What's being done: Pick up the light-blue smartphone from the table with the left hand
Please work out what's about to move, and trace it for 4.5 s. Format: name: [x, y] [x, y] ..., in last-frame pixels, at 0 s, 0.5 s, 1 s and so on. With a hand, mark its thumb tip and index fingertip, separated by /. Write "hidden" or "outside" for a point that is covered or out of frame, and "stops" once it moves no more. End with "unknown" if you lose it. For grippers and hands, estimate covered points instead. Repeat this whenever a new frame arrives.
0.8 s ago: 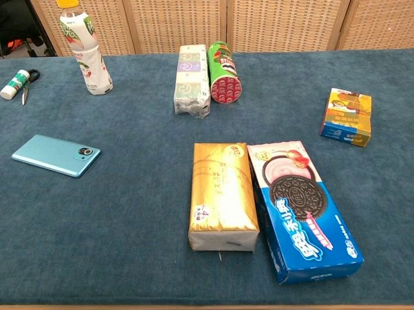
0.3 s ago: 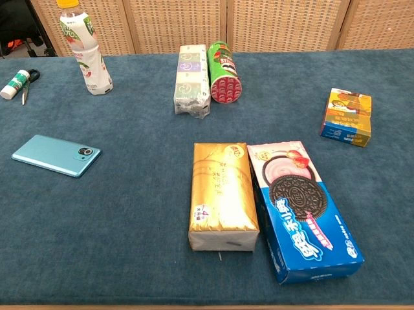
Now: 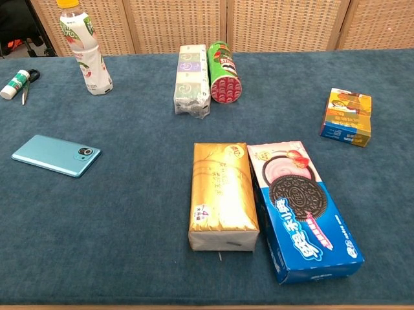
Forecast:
light-blue smartphone: [57, 156] [57, 156] [57, 156] [58, 155] [57, 155] [54, 156] [50, 156] [50, 140] [50, 132] [70, 132]
left robot hand: outside [14, 158]/[59, 89] [44, 172]/[83, 113] [55, 173]/[89, 121] [57, 174]/[90, 124] [58, 175]/[84, 135] [55, 174]/[77, 143] [52, 143]/[72, 137] [49, 127]/[80, 97] [45, 104]/[66, 36]

